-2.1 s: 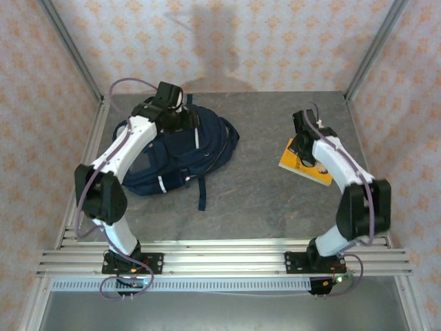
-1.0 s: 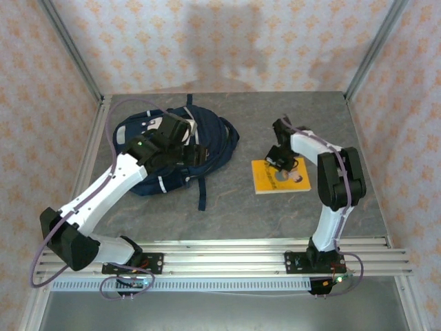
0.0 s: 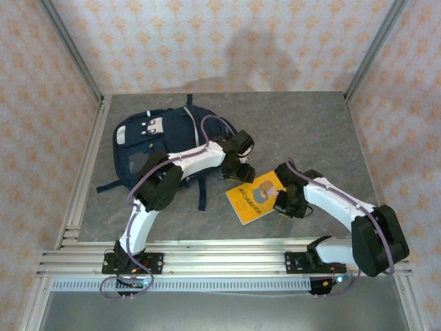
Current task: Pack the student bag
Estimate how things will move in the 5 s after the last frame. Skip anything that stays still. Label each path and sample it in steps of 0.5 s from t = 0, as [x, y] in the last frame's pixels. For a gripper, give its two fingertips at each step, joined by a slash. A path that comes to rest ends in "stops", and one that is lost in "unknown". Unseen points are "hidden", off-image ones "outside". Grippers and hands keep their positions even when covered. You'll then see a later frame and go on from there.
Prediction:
yellow book: [260, 197] [255, 192] [254, 191] [255, 192] [258, 191] [260, 189] [260, 182] [254, 130] [242, 97] [239, 97] [255, 125]
robot's left gripper: [237, 178]/[250, 180] [238, 184]/[249, 186] [237, 189]/[249, 188] [238, 188]/[249, 187] [239, 188]/[248, 186] [252, 184]/[257, 182] [255, 179]/[258, 178] [248, 131]/[250, 129] [237, 100]/[239, 97] [237, 101]/[238, 99] [228, 114]/[235, 106]
robot's right gripper: [285, 213]/[285, 213] [280, 195]/[280, 195] [278, 186]/[283, 188] [271, 194]/[274, 196] [272, 195]/[274, 196] [273, 195]/[275, 196] [273, 188]/[281, 192] [271, 135]/[281, 151] [263, 116]/[264, 134] [257, 100]/[254, 111] [263, 112]/[263, 116]

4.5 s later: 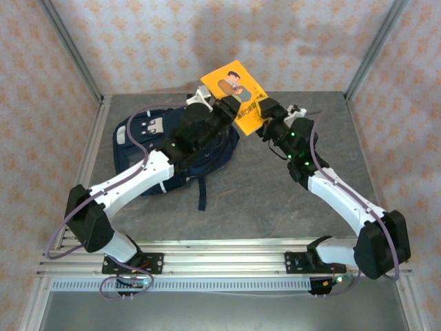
navy blue backpack: [175, 149] [175, 149] [175, 149] [180, 150] [185, 152] [191, 153] [207, 160] [206, 159] [209, 158] stops
yellow book: [239, 97] [255, 125] [271, 153] [280, 161] [287, 164] [294, 168] [289, 167] [271, 165] [245, 158] [232, 153] [221, 158]
robot's left gripper: [237, 101]/[239, 99] [229, 114]/[235, 106] [190, 117]/[208, 107] [187, 127]/[203, 121] [197, 127]/[198, 127] [221, 137]/[221, 137] [217, 128]/[217, 128] [212, 124]/[212, 124] [207, 119]/[207, 119] stops
robot's right gripper: [257, 100]/[254, 111] [262, 112]/[262, 115] [283, 148]/[285, 151] [288, 159]/[291, 162] [291, 163]/[294, 165] [304, 159]/[307, 161] [298, 158]/[301, 160] [283, 157]/[285, 158] [256, 148]/[257, 151] [243, 144]/[244, 146] [238, 152]/[241, 154]

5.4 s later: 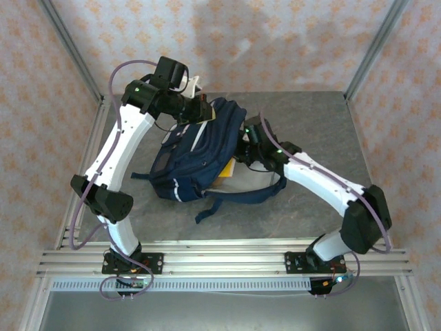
navy blue backpack: [214, 156] [216, 159] [218, 161] [220, 164] [223, 163] [226, 162] [227, 161] stops
robot's left gripper: [213, 116]/[213, 116] [212, 114]/[212, 114] [218, 121]/[218, 121] [249, 132]/[249, 132] [235, 130]/[244, 128] [197, 152]/[206, 149] [185, 164]/[194, 161] [171, 177]/[179, 173] [173, 177]/[181, 173] [175, 178]/[182, 175] [174, 180]/[180, 177]
robot's right gripper: [223, 147]/[225, 149] [197, 135]/[206, 144] [234, 147]/[246, 151] [279, 161]/[285, 163] [241, 191]/[248, 191] [228, 206]/[234, 205] [227, 201]/[235, 202] [242, 200]/[242, 200] [243, 200]/[243, 200] [239, 203]/[241, 203] [250, 199]/[250, 199]

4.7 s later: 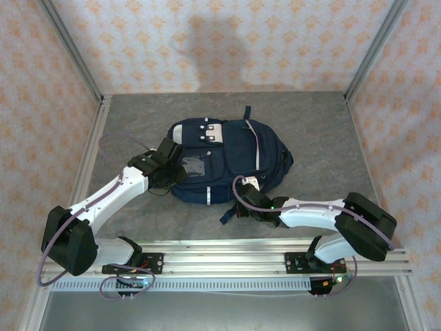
navy blue backpack: [228, 161] [230, 159] [232, 157] [232, 154] [232, 153] [232, 152] [230, 149] [226, 146] stops
robot's left gripper: [174, 179]/[181, 176] [174, 180]/[181, 177] [175, 155]/[184, 152] [179, 191]/[194, 179] [197, 185]/[207, 176] [192, 184]/[201, 177] [181, 170]/[191, 164] [186, 184]/[197, 175] [202, 185]/[210, 177] [205, 184]/[210, 179] [202, 184]/[207, 179]
robot's right gripper: [241, 201]/[241, 201] [253, 199]/[253, 199] [235, 204]/[235, 204] [231, 202]/[231, 202] [232, 202]/[232, 202] [246, 202]/[246, 202] [237, 204]/[237, 204] [222, 199]/[222, 199] [222, 199]/[222, 199] [231, 201]/[231, 201] [237, 203]/[237, 203]

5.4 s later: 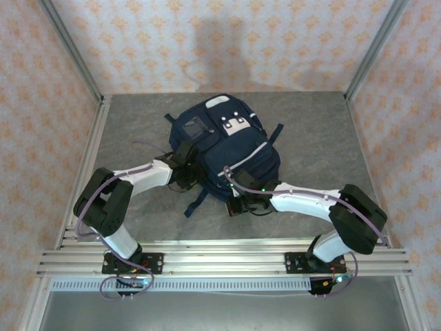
navy blue backpack: [225, 147] [224, 146] [223, 146] [223, 146] [223, 147] [221, 148] [218, 146] stops
robot's left gripper: [196, 182]/[203, 177] [185, 192]/[194, 183] [193, 190]/[200, 181] [202, 184]/[204, 183] [200, 183]/[200, 183] [193, 181]/[193, 181] [180, 174]/[185, 170] [180, 189]/[188, 182] [189, 186]/[189, 186] [187, 185]/[187, 185] [182, 182]/[182, 182]
robot's right gripper: [230, 207]/[230, 207] [215, 203]/[215, 203] [214, 203]/[214, 203] [217, 203]/[217, 203] [224, 204]/[224, 204] [229, 205]/[230, 205] [208, 204]/[208, 204] [202, 199]/[202, 199] [204, 197]/[204, 197] [216, 199]/[216, 199] [219, 202]/[219, 202]

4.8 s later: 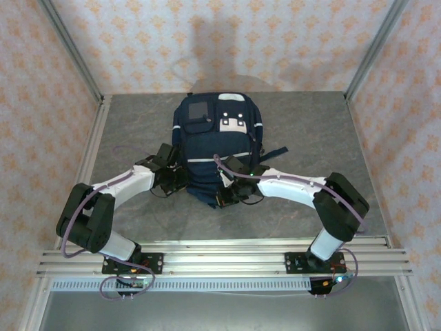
robot's left gripper: [184, 184]/[184, 184] [169, 178]/[176, 174] [178, 189]/[187, 179] [187, 186]/[188, 186] [187, 186]/[187, 186] [185, 187]/[186, 187] [162, 178]/[166, 175] [171, 184]/[180, 176] [179, 184]/[185, 178] [183, 180]/[183, 180] [183, 180]/[183, 180]
robot's right gripper: [221, 201]/[222, 201] [210, 203]/[210, 203] [202, 196]/[202, 196] [203, 195]/[203, 195] [211, 196]/[211, 196] [223, 194]/[223, 194] [200, 193]/[200, 193] [200, 192]/[200, 192] [200, 191]/[200, 191] [208, 188]/[208, 188] [208, 190]/[213, 189]

